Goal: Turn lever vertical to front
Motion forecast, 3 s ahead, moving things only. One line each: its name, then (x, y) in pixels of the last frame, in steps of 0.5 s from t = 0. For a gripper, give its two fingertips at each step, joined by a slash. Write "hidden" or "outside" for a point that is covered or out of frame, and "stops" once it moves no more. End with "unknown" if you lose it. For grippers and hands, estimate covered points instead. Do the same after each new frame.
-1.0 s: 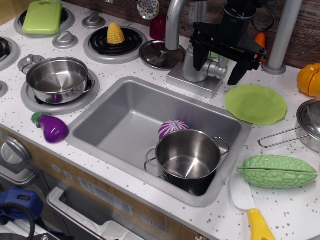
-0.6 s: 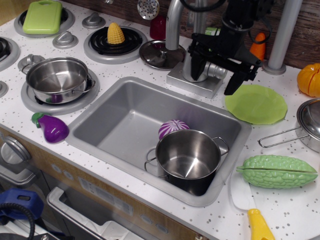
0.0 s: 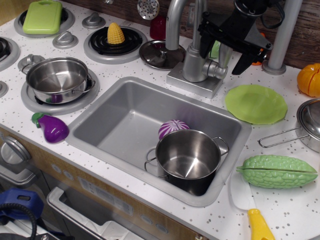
gray faucet lever: (223, 57) (223, 57) (223, 57) (220, 63) (216, 74) (214, 78) (214, 79)
black robot gripper: (203, 58)/(234, 74) (209, 53)/(235, 66) (215, 47)/(235, 58) (211, 58)/(229, 66) (204, 77)/(222, 84) (203, 83)/(220, 88) (203, 86)/(220, 91)

